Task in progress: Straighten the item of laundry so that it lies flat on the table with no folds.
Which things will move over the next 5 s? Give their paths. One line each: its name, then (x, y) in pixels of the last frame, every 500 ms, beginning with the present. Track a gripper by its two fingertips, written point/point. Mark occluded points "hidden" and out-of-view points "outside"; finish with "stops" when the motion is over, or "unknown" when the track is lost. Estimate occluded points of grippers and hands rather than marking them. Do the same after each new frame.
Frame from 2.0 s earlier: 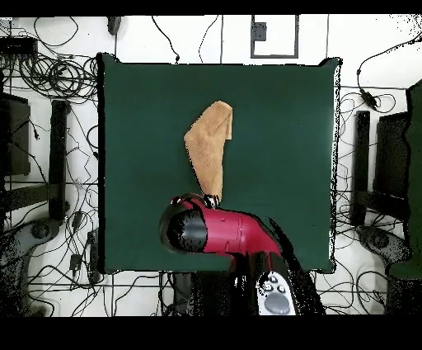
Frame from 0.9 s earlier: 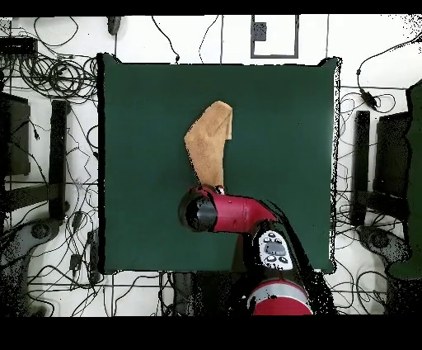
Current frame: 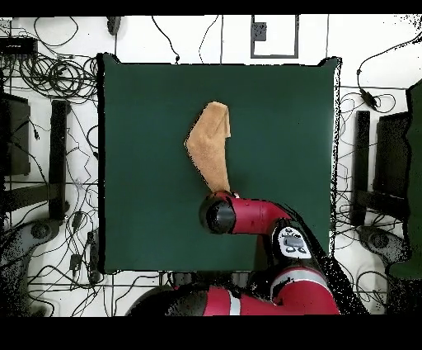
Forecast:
tan towel: (210, 149) (210, 149) (208, 149) (206, 156) (205, 168) (195, 184) (171, 213) (158, 218) (158, 209) (164, 204) (174, 205)
gripper: (220, 197)/(231, 196) (225, 196)/(225, 196) (226, 196)/(226, 196) (213, 198)/(213, 198) (202, 202)/(202, 202) (192, 210)/(192, 210) (158, 240)/(158, 240) (129, 249)/(129, 249) (140, 241)/(140, 241) (186, 225)/(186, 225) (208, 223)/(208, 223)

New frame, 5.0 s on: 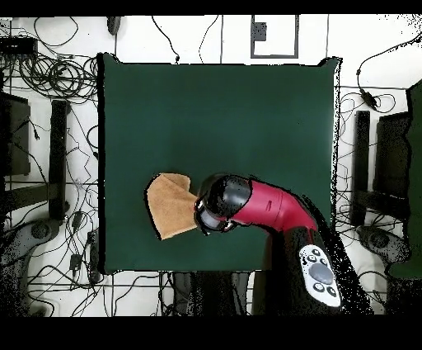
tan towel: (174, 205) (185, 196) (197, 184) (205, 176) (206, 164) (231, 155) (272, 153) (286, 152) stops
gripper: (213, 218)/(213, 218) (222, 199)/(222, 199) (236, 174)/(236, 174) (240, 153)/(240, 153) (247, 147)/(247, 147) (295, 155)/(295, 155) (325, 173)/(338, 177) (308, 185)/(324, 189) (276, 181)/(291, 184) (254, 161)/(268, 164) (242, 157)/(255, 162)

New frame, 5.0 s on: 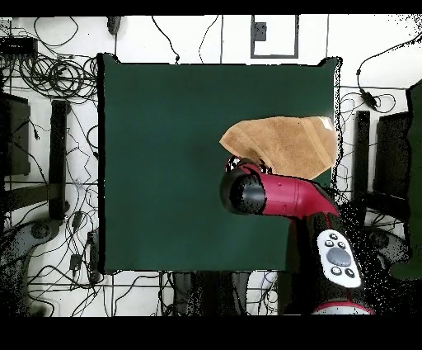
gripper: (244, 158)/(257, 163) (235, 150)/(246, 158) (231, 139)/(240, 149) (233, 135)/(241, 145) (234, 128)/(241, 138) (235, 121)/(242, 131) (232, 123)/(241, 132) (232, 123)/(240, 132) (232, 122)/(241, 131) (236, 125)/(236, 125) (236, 126)/(236, 126)

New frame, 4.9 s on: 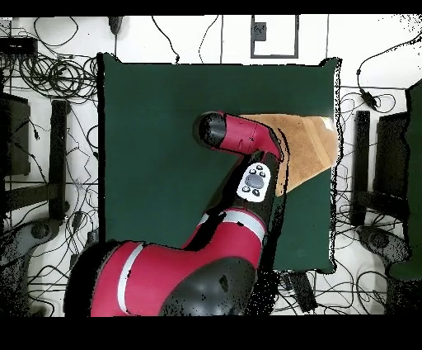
tan towel: (284, 149) (282, 153) (277, 157) (263, 160) (242, 162) (235, 163) (236, 160) (232, 156) (227, 155) (222, 155) (220, 156)
gripper: (236, 125)/(236, 125) (235, 130)/(235, 130) (232, 155)/(232, 155) (226, 166)/(226, 166) (214, 173)/(214, 173) (213, 172)/(213, 172) (221, 167)/(221, 167) (219, 142)/(219, 142) (206, 143)/(206, 143) (187, 150)/(187, 150) (182, 156)/(182, 156)

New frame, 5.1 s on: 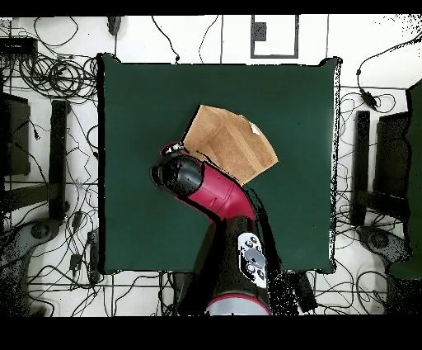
tan towel: (220, 156) (215, 160) (208, 165) (198, 170) (187, 175) stops
gripper: (181, 158)/(181, 158) (171, 167)/(171, 167) (164, 174)/(164, 174) (149, 184)/(149, 184) (140, 194)/(141, 194) (147, 189)/(154, 201) (152, 179)/(159, 191) (164, 157)/(171, 169) (172, 125)/(179, 138) (169, 104)/(175, 116) (171, 107)/(177, 118)

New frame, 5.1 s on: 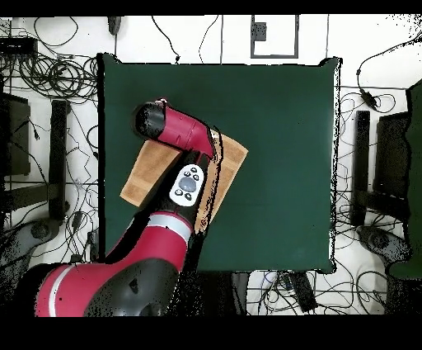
gripper: (171, 107)/(177, 118) (172, 115)/(178, 126) (171, 120)/(177, 131) (172, 120)/(178, 132) (177, 121)/(182, 133) (195, 122)/(200, 135) (196, 130)/(201, 143) (197, 144)/(203, 156) (209, 155)/(214, 168) (215, 163)/(220, 175) (208, 172)/(213, 184)

